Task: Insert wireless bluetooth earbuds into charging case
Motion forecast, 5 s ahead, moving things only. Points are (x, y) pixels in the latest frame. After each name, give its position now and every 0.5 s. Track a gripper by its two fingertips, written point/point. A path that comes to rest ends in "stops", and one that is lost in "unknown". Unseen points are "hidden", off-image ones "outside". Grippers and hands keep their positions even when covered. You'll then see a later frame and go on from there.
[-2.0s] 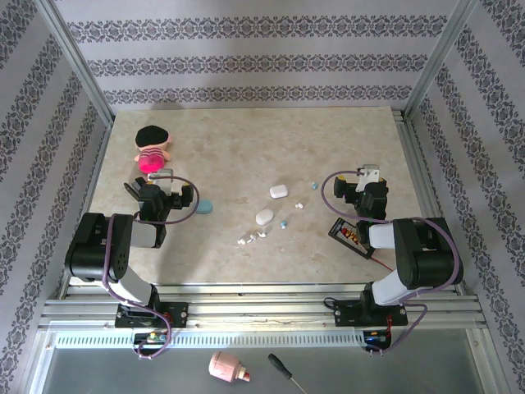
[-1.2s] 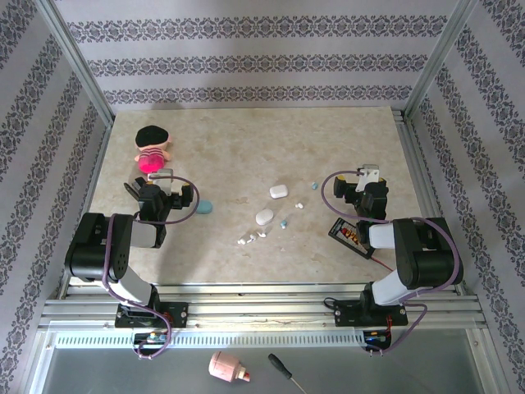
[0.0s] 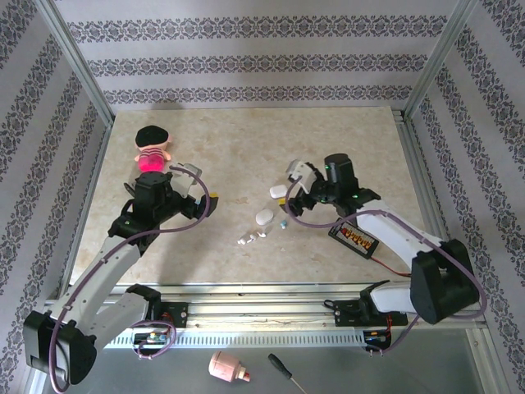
robot's left gripper: (190, 178)/(216, 194) (187, 187)/(213, 203) (186, 191)/(212, 207) (185, 193)/(211, 209) (181, 195)/(208, 210) stops
robot's right gripper: (279, 198)/(292, 173) (263, 195)/(285, 180) (255, 207)/(279, 208) (250, 215)/(271, 217) (237, 212)/(256, 210) (243, 219)/(261, 213) (247, 221)/(261, 216) (255, 214)/(270, 209) (256, 218)/(268, 213) stops

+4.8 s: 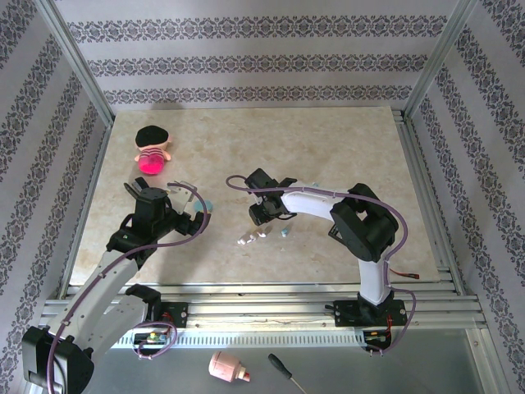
white oval charging case: hidden (255, 207) (252, 202) (244, 208) (241, 212) (241, 215) (241, 215) (241, 214) (242, 213) (243, 212) (245, 207)
robot's left gripper: (181, 196)/(207, 211) (182, 196)/(208, 212) (209, 204)/(227, 225) (232, 212)/(237, 231) (238, 215)/(240, 230) (240, 215)/(241, 232) (241, 218)/(242, 227) (242, 217)/(243, 226) (241, 215)/(243, 223) (242, 217)/(243, 226) (241, 209)/(243, 218)
robot's right gripper: (256, 215)/(266, 209) (256, 215)/(263, 209) (252, 207)/(256, 200) (247, 216)/(248, 210) (245, 223)/(245, 216) (245, 225)/(245, 218) (246, 227)/(246, 220) (246, 225)/(246, 212) (249, 219)/(250, 206) (251, 206)/(255, 192) (263, 206)/(270, 180)

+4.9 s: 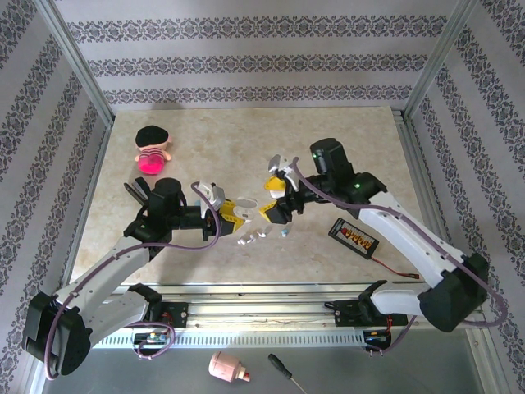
white oval charging case: (244, 209) (246, 197) (245, 185) (233, 176) (216, 170) (208, 170) (208, 172) stops
robot's left gripper: (242, 212)/(243, 221) (242, 196)/(245, 205) (247, 189)/(250, 197) (241, 181)/(244, 189) (209, 170)/(214, 177) (207, 174)/(212, 181) (207, 176)/(212, 183) stops
robot's right gripper: (260, 209)/(265, 186) (287, 170)/(303, 159) (299, 184)/(317, 185) (284, 211)/(298, 211) (254, 229)/(266, 226) (293, 200)/(304, 202) (289, 204)/(300, 207) (292, 198)/(302, 201) (298, 195)/(309, 196) (293, 196)/(303, 194) (297, 202)/(304, 200)

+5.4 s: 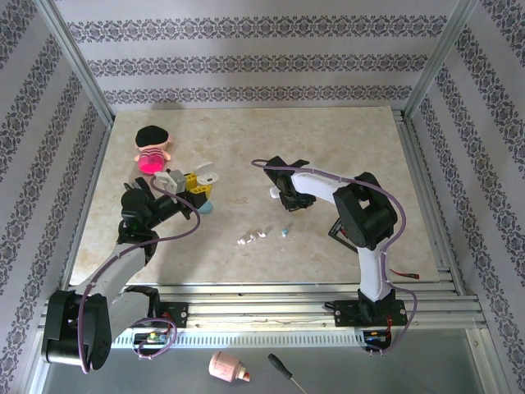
white oval charging case: (206, 174) (206, 174) (207, 174) (207, 174) (207, 174) (207, 174) (206, 173) (202, 172) (198, 170) stops
robot's left gripper: (204, 178)/(210, 185) (205, 178)/(210, 185) (205, 178)/(211, 185) (205, 178)/(211, 185) (205, 178)/(211, 185) (205, 178)/(211, 185) (205, 178)/(211, 185) (197, 174)/(203, 180) stops
robot's right gripper: (298, 203)/(304, 201) (289, 207)/(296, 205) (289, 213)/(296, 209) (290, 210)/(297, 207) (293, 211)/(302, 207) (287, 213)/(297, 210) (298, 212)/(306, 209) (290, 207)/(298, 203) stops

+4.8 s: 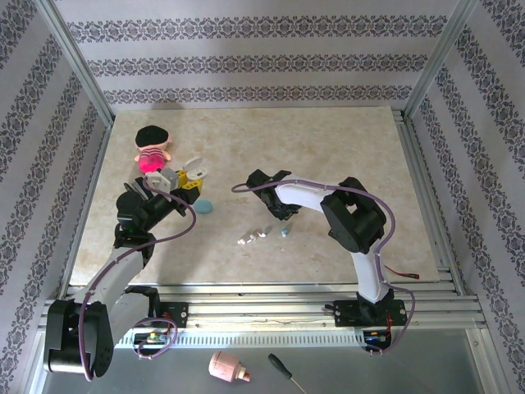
white oval charging case: (195, 169) (195, 169) (207, 173) (221, 177) (239, 182) (249, 186) (251, 187) (252, 186) (252, 186) (253, 187) (249, 176)
white earbud: hidden hidden hidden hidden (277, 197) (262, 194) (255, 193) (256, 192) (256, 192) (257, 192) (254, 181)
robot's left gripper: (194, 173)/(201, 179) (194, 173)/(201, 179) (200, 178)/(206, 184) (221, 180)/(226, 187) (239, 185)/(242, 193) (248, 189)/(249, 197) (250, 191)/(252, 199) (251, 190)/(252, 199) (251, 190)/(253, 198) (251, 189)/(253, 197) (247, 179)/(250, 187)
robot's right gripper: (289, 209)/(295, 203) (291, 208)/(295, 204) (292, 205)/(295, 202) (289, 193)/(293, 193) (274, 187)/(278, 188) (259, 186)/(262, 186) (253, 186)/(256, 186) (255, 185)/(258, 184) (256, 186)/(260, 186) (259, 181)/(269, 180) (276, 191)/(287, 186)

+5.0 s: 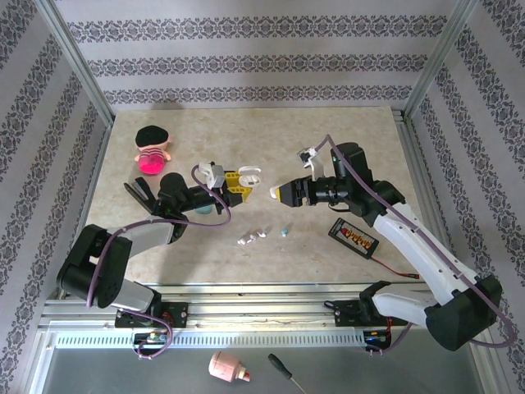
white oval charging case: (249, 176) (224, 161) (214, 153) (210, 150) (210, 149) (209, 149) (203, 148) (199, 148) (199, 148) (200, 150) (202, 153)
white earbud: (254, 181) (230, 164) (219, 156) (216, 153) (215, 153) (215, 153) (210, 152) (206, 151) (205, 151) (207, 153) (209, 156)
robot's left gripper: (248, 179)/(250, 188) (224, 165)/(229, 171) (213, 155)/(219, 161) (208, 153)/(214, 158) (208, 153)/(214, 159) (209, 153)/(215, 159) (202, 152)/(208, 157) (198, 152)/(205, 156) (198, 152)/(204, 157) (198, 152)/(205, 157) (202, 158)/(208, 163)
robot's right gripper: (276, 190)/(287, 186) (260, 213)/(272, 209) (236, 238)/(245, 235) (228, 250)/(237, 248) (230, 249)/(240, 247) (232, 233)/(243, 231) (240, 237)/(250, 232) (236, 239)/(244, 234) (239, 237)/(245, 233) (251, 218)/(257, 214) (289, 224)/(295, 221)

